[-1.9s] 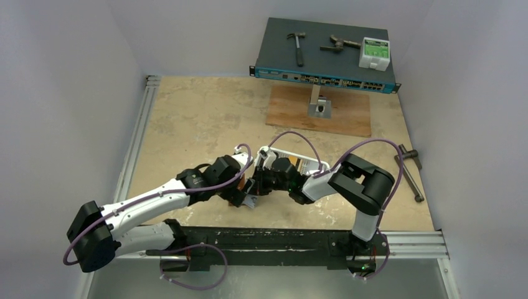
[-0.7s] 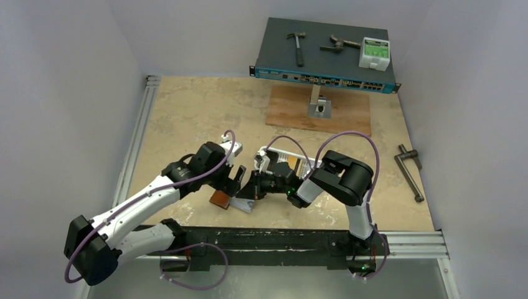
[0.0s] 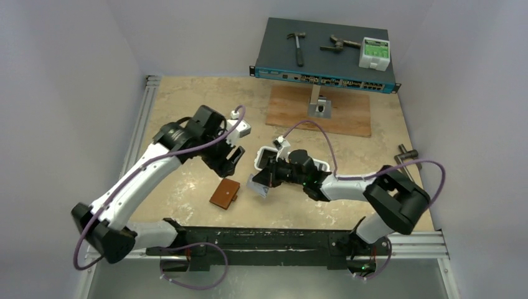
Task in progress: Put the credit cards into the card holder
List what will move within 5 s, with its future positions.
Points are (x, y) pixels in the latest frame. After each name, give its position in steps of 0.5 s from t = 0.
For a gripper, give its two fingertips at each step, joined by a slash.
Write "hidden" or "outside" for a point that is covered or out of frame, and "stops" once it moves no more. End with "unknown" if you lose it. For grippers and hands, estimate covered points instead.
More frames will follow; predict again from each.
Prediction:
brown leather card holder: (224, 193) (224, 194) (223, 193) (218, 189) (216, 182) (256, 171) (256, 180) (243, 182) (240, 178) (247, 178) (245, 181)
silver credit card: (257, 186) (284, 186) (288, 185) (288, 185) (288, 184) (286, 183) (283, 186) (275, 190) (266, 170) (258, 176) (256, 188)
robot's left gripper: (221, 160)/(233, 173) (218, 178)/(232, 199) (221, 180)/(235, 200) (217, 182)/(227, 193) (217, 186)/(218, 187) (250, 167)/(251, 168) (245, 178)/(246, 178) (233, 182)/(233, 182) (233, 172)/(233, 172) (232, 178)/(233, 178) (232, 180)/(232, 181)
robot's right gripper: (253, 178)/(254, 178) (283, 177)/(283, 177) (286, 176)/(287, 176) (286, 176)/(287, 176) (286, 174)/(287, 174) (286, 172)/(286, 172) (282, 176)/(282, 176) (272, 181)/(273, 181) (262, 156)/(263, 155) (257, 169)/(258, 169) (258, 176)/(259, 176)

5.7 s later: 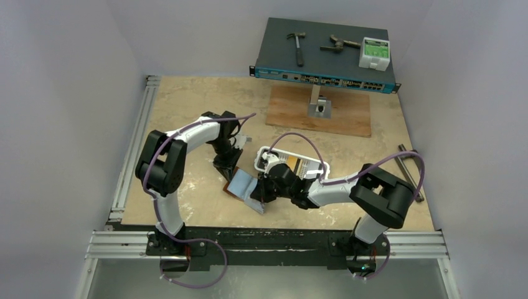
brown leather card holder: (243, 186) (244, 187) (244, 187) (245, 188) (245, 188) (245, 188) (242, 187) (240, 186) (240, 182) (236, 170) (229, 171)
silver credit card: (254, 203) (256, 184) (253, 189) (254, 193) (254, 195) (252, 193) (247, 190) (246, 191) (252, 188) (259, 178) hidden
robot's left gripper: (230, 181)/(231, 181) (230, 182)/(231, 182) (230, 181)/(231, 181) (232, 178)/(234, 178) (230, 179)/(234, 179) (230, 177)/(235, 176) (231, 179)/(236, 178) (231, 184)/(231, 184) (233, 177)/(234, 177) (227, 166)/(227, 166) (220, 167)/(221, 167)
robot's right gripper: (252, 194)/(253, 194) (252, 175)/(253, 175) (250, 181)/(251, 181) (251, 185)/(252, 185) (252, 186)/(252, 186) (247, 184)/(248, 183) (243, 183)/(243, 183) (240, 181)/(241, 181) (247, 187)/(248, 187) (262, 160)/(263, 160) (266, 164)/(267, 163)

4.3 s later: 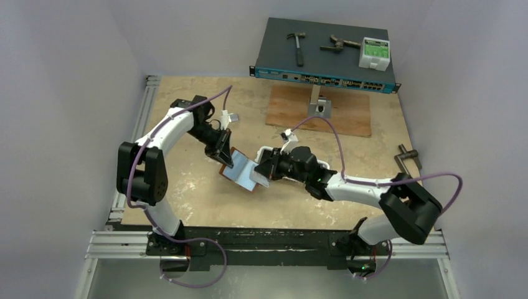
brown leather card holder: (240, 169) (230, 171) (228, 171) (227, 171) (226, 170) (226, 169) (226, 168) (228, 166) (235, 156) (242, 141) (243, 137)
silver credit card: (259, 178) hidden hidden hidden hidden hidden hidden hidden (257, 154) (257, 144) (253, 144)
robot's left gripper: (232, 166)/(233, 166) (221, 167)/(221, 167) (218, 167)/(218, 167) (218, 167)/(218, 167) (217, 167)/(218, 167) (217, 166)/(217, 166) (217, 166)/(217, 166) (217, 165)/(218, 165) (225, 152)/(225, 152) (227, 142)/(227, 142) (227, 138)/(226, 139)
robot's right gripper: (255, 168)/(256, 168) (273, 148)/(274, 147) (262, 183)/(262, 182) (257, 189)/(258, 189) (259, 194)/(260, 194) (258, 199)/(259, 198) (260, 205)/(261, 204) (260, 193)/(261, 193) (248, 153)/(249, 153) (252, 139)/(253, 139) (248, 142)/(248, 142)

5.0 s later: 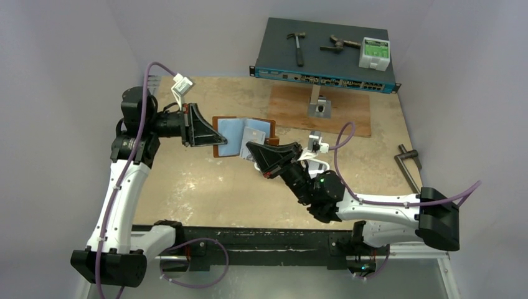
brown leather card holder: (243, 137) (244, 138) (244, 139) (244, 139) (251, 163) (260, 194) (265, 200) (264, 201) (267, 201) (271, 201) (265, 201)
silver credit card: (252, 144) (254, 139) (252, 137) (248, 140) (259, 149) (270, 191) (268, 198) (265, 196) (268, 196) (265, 194) (263, 198)
robot's left gripper: (227, 139)/(226, 139) (226, 140)/(226, 141) (226, 141)/(226, 141) (226, 141)/(226, 141) (236, 164)/(236, 164) (251, 192)/(251, 191) (256, 198)/(257, 198) (250, 195)/(261, 196) (238, 167)/(247, 180) (254, 176)/(254, 198) (259, 189)/(255, 209)
robot's right gripper: (249, 142)/(249, 141) (251, 135)/(251, 134) (248, 135)/(248, 134) (244, 138)/(244, 138) (256, 146)/(257, 146) (266, 192)/(266, 192) (264, 200)/(265, 200) (262, 199)/(263, 199) (266, 197)/(266, 197) (262, 194)/(263, 193) (258, 196)/(259, 196)

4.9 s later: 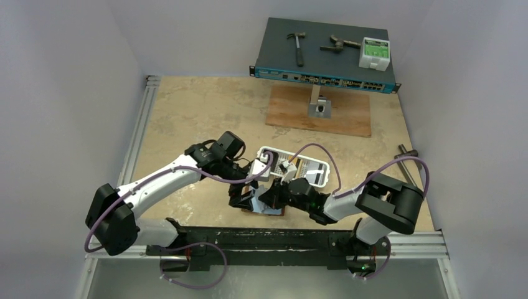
brown leather card holder: (266, 201) (264, 201) (265, 201) (268, 203) (273, 203) stops
silver credit card: (262, 198) (264, 200) (269, 198) (270, 197) (274, 198) (277, 198) (280, 197) (282, 196) (279, 197) stops
robot's left gripper: (258, 188)/(254, 209) (262, 200)/(261, 207) (252, 202)/(251, 202) (254, 195)/(248, 201) (257, 203)/(252, 207) stops
robot's right gripper: (259, 197)/(259, 197) (262, 198)/(262, 198) (263, 200)/(264, 199) (267, 200)/(268, 200) (272, 198)/(273, 198) (273, 197)/(279, 197) (282, 193)/(286, 193) (284, 192)/(284, 192) stops

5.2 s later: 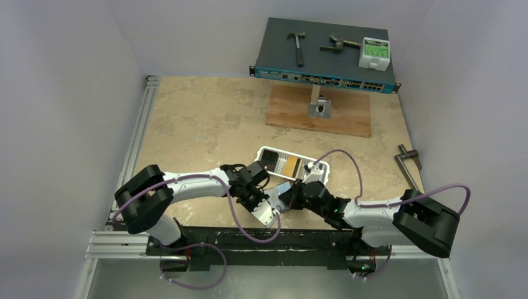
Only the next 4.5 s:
silver credit card: (276, 197) (274, 199) (272, 201) (270, 202) stops
robot's left gripper: (257, 203)/(256, 204) (257, 203)/(256, 204) (258, 199)/(257, 200) (259, 197)/(258, 198) (258, 196)/(258, 197) (254, 188)/(250, 195) (253, 145)/(254, 154) (255, 141)/(257, 148) (254, 135)/(256, 141) (253, 135)/(255, 141)
robot's right gripper: (280, 196)/(280, 197) (275, 200)/(276, 200) (272, 204)/(275, 203) (274, 206)/(278, 206) (270, 206)/(274, 205) (274, 202)/(283, 201) (289, 157)/(302, 159) (272, 149)/(285, 150) (264, 156)/(277, 158) (261, 158)/(276, 160)

